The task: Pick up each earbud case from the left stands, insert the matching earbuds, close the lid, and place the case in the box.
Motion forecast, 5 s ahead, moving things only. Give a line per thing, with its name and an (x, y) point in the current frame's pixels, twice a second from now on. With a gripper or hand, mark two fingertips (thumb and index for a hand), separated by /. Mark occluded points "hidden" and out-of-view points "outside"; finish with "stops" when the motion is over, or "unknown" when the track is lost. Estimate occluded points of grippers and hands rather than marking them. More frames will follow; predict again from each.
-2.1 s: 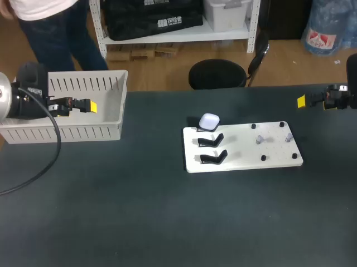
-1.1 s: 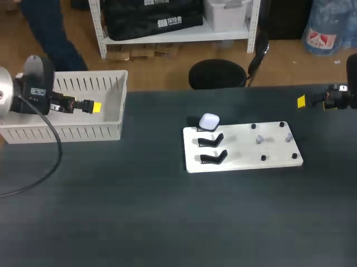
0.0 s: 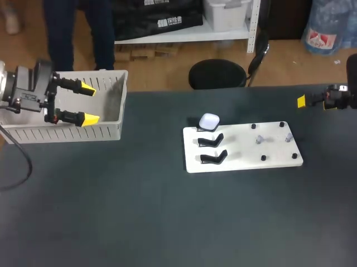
robot's left gripper: (97, 95)/(99, 120) (132, 97)/(135, 122) (166, 100)/(172, 123) (172, 104)/(178, 125) (190, 109)/(196, 129) (202, 111)/(207, 132) (208, 114)/(212, 132) (208, 116)/(211, 129) (210, 119)/(212, 128) (210, 122)/(211, 127) (210, 119)/(211, 124)

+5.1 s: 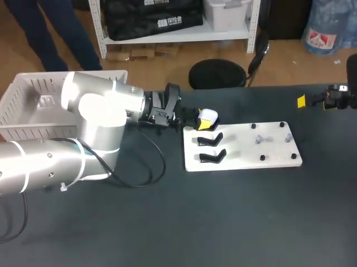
lavender earbud case: (208, 117) (210, 105) (222, 98) (233, 97) (235, 98) (238, 100) (234, 99) (225, 94) (219, 87) stops
robot's left gripper: (209, 118)/(210, 123) (209, 106)/(211, 111) (224, 98)/(225, 104) (237, 99)/(238, 105) (239, 102)/(240, 108) (242, 103)/(242, 110) (241, 102)/(242, 108) (226, 97)/(227, 103) (222, 88)/(223, 95) stops
robot's right gripper: (300, 105)/(325, 106) (298, 106)/(323, 107) (266, 113)/(289, 110) (245, 111)/(266, 107) (244, 110)/(266, 107) (245, 107)/(267, 105) (249, 102)/(271, 98) (261, 107)/(286, 100) (268, 114)/(296, 105) (269, 119)/(298, 109) (277, 132)/(305, 117)

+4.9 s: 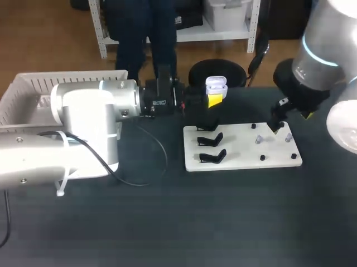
lavender earbud: (289, 137) (289, 137) (289, 137) (289, 137) (289, 137) (289, 136) (290, 132) (286, 126) (280, 114) (266, 101) (251, 91)
hand on the left: outside outside outside (154, 14)/(152, 20) (139, 22)/(139, 27) (119, 34)/(118, 39) (122, 34)/(121, 38) stops
hand on the right: outside outside outside (203, 6)/(205, 9) (193, 14)/(195, 17) (183, 14)/(185, 18) stops
robot's right gripper: (277, 131)/(305, 117) (279, 143)/(306, 128) (284, 143)/(303, 133) (287, 144)/(300, 137) (287, 143)/(297, 138) (289, 141)/(293, 139) (289, 133)/(294, 130) (283, 127)/(289, 125) (284, 122)/(290, 120) (262, 102)/(269, 102) (246, 91)/(253, 93)

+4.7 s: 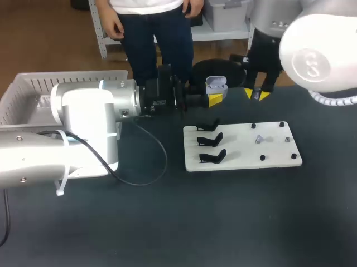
lavender earbud: (256, 95) (247, 88) (230, 84) (222, 83) (220, 84) (220, 85) (221, 85) (221, 86) hidden hidden (221, 86)
hand on the left: (123, 33)/(123, 37) (123, 33)/(122, 38) (122, 33)/(122, 38) (122, 33)/(122, 38) (122, 33)/(122, 38) (122, 33)/(122, 38) (122, 33)/(122, 38) (122, 33)/(122, 38) (121, 32)/(121, 38) (120, 32)/(119, 37) (114, 28)/(113, 34)
hand on the right: (184, 12)/(186, 17) (183, 12)/(186, 17) (183, 13)/(185, 17) (183, 13)/(185, 17) (182, 13)/(185, 17) (182, 13)/(185, 17) (183, 13)/(185, 18) (183, 13)/(185, 18) (178, 12)/(182, 13) (172, 11)/(178, 8) (161, 13)/(165, 16)
robot's right gripper: (252, 95)/(259, 97) (246, 91)/(252, 93) (228, 83)/(235, 86) (220, 82)/(226, 84) (220, 83)/(226, 85) (220, 84)/(226, 86) (220, 87)/(226, 89) (219, 87)/(225, 89) (209, 84)/(235, 89) (229, 110)/(267, 117) (248, 129)/(284, 137)

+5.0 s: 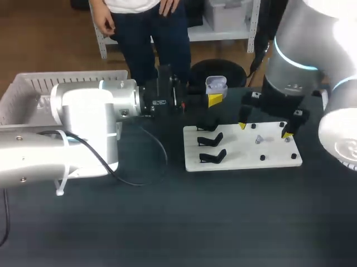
black smartphone: hidden hidden (79, 46) (163, 18) (223, 1) (220, 2) (219, 4) (218, 4) (216, 3) (214, 2) hidden
hand on the left: (114, 28)/(113, 34) (128, 37)/(127, 42) (92, 46)/(81, 53) (175, 55)/(170, 63) (235, 57)/(234, 64) (259, 43)/(257, 49) outside outside outside outside outside
hand on the right: (161, 13)/(165, 16) outside outside outside (223, 1)/(213, 2) (219, 1)/(209, 5) (218, 5)/(207, 9) (216, 6)/(206, 9) (214, 3)/(205, 5) (212, 1)/(204, 2) (211, 0)/(203, 2)
robot's right gripper: (248, 129)/(284, 137) (251, 137)/(285, 144) (252, 135)/(285, 147) (252, 138)/(274, 146) (254, 141)/(271, 147) (255, 141)/(269, 146) (256, 142)/(267, 146) (256, 141)/(265, 144) (258, 141)/(263, 143) (254, 137)/(259, 138) (252, 140)/(257, 137)

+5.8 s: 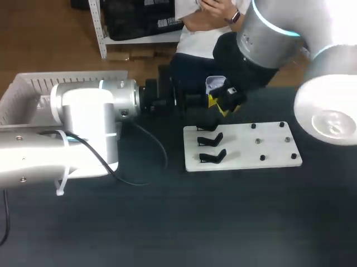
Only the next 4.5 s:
robot's right gripper: (225, 111)/(230, 109) (211, 88)/(217, 86) (209, 83)/(215, 81) (213, 84)/(219, 83) (213, 86)/(218, 84) (212, 86)/(218, 84) (212, 87)/(218, 86) (213, 89)/(218, 87) (213, 90)/(219, 88) (210, 91)/(220, 87)

